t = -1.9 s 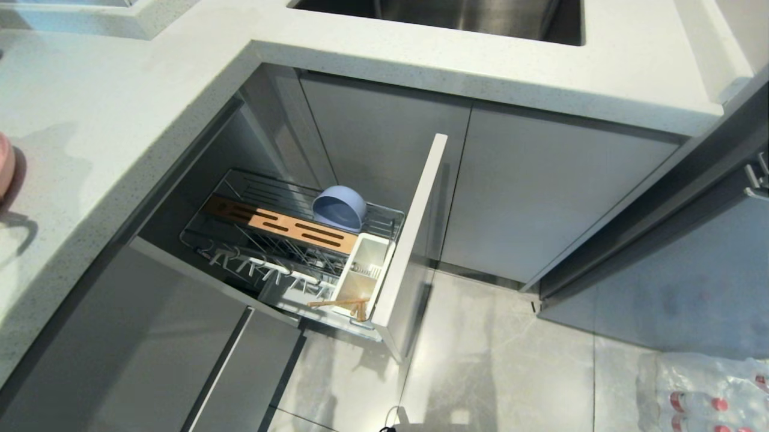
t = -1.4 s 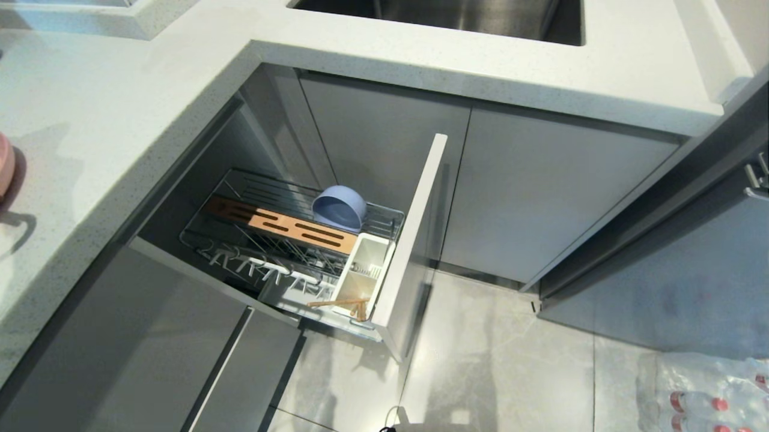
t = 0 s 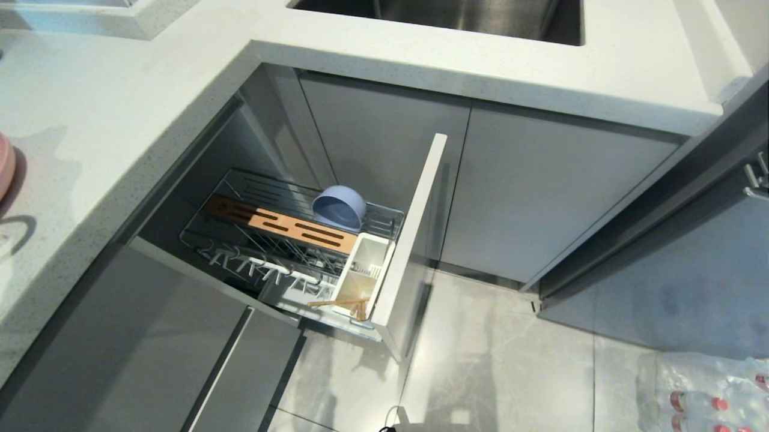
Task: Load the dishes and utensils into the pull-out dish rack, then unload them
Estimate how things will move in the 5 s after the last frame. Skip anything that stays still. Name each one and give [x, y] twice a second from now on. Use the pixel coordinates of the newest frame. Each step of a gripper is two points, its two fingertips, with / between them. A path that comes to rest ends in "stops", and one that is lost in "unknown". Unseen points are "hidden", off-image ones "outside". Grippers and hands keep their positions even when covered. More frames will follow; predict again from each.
wooden chopstick: hidden hidden hidden [40, 156] [136, 277] [202, 306] [246, 306] [290, 307] [324, 306] [330, 303] [337, 300]
robot's left gripper: outside outside outside [64, 177]/[71, 167] [198, 284]/[207, 274] [252, 312]/[261, 303] [292, 340]/[300, 333] [324, 329]/[331, 323] [336, 316]/[342, 311] [347, 310]/[352, 305] [349, 305]/[353, 301]

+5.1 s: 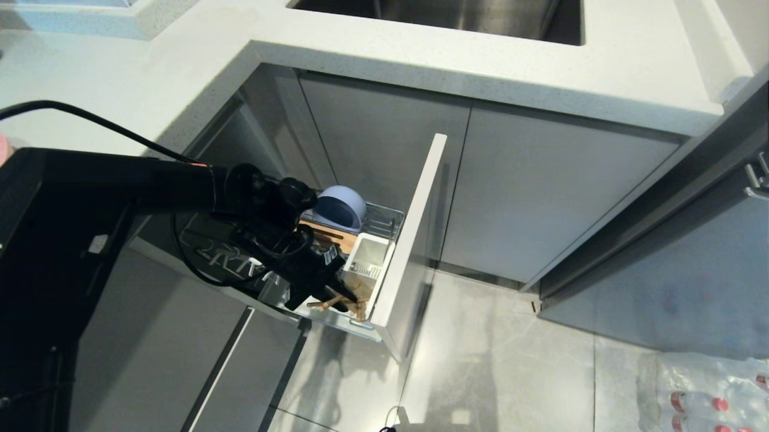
robot's left gripper: [348, 306]/[353, 301] [349, 309]/[354, 305] [341, 316]/[361, 297] [329, 313]/[364, 280] [318, 301]/[356, 264] [316, 261]/[317, 259] [230, 201]/[231, 199] [7, 106]/[8, 105] outside outside outside

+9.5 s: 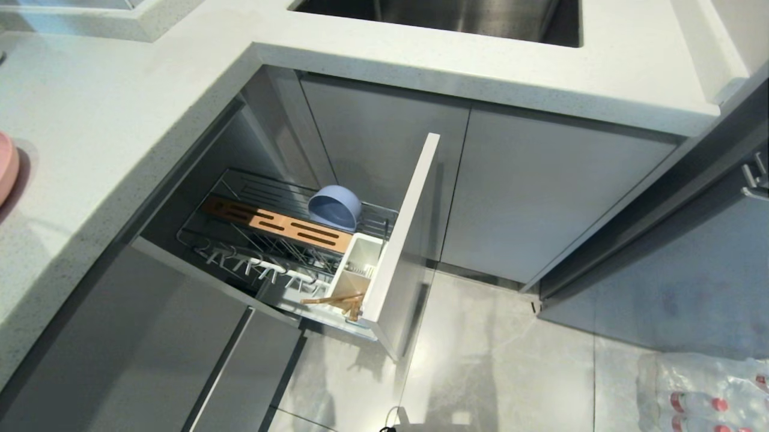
metal spoon: hidden hidden hidden [63, 216] [130, 249] [221, 258] [274, 266] [308, 275] [328, 280] [334, 280] [340, 280]
robot's left gripper: outside outside outside [21, 231]/[21, 231] [157, 264]/[158, 264] [242, 268]/[243, 268] [303, 264]/[304, 264] [322, 278]/[322, 278] [335, 282]/[336, 282] [342, 279]/[343, 279] [344, 279]/[344, 279]

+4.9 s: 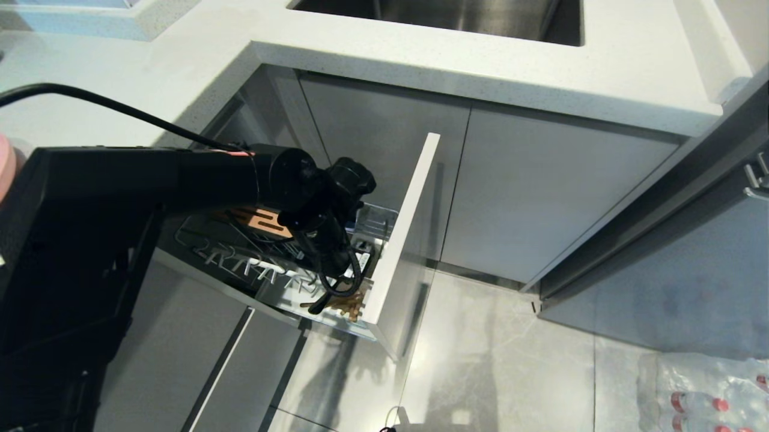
robot's left gripper: [344, 279]/[345, 279] [345, 278]/[346, 278] [350, 269]/[351, 270] [349, 269]/[350, 269] [345, 258]/[346, 258] [336, 237]/[337, 237] [314, 191]/[315, 191] [197, 104]/[199, 104] outside outside outside

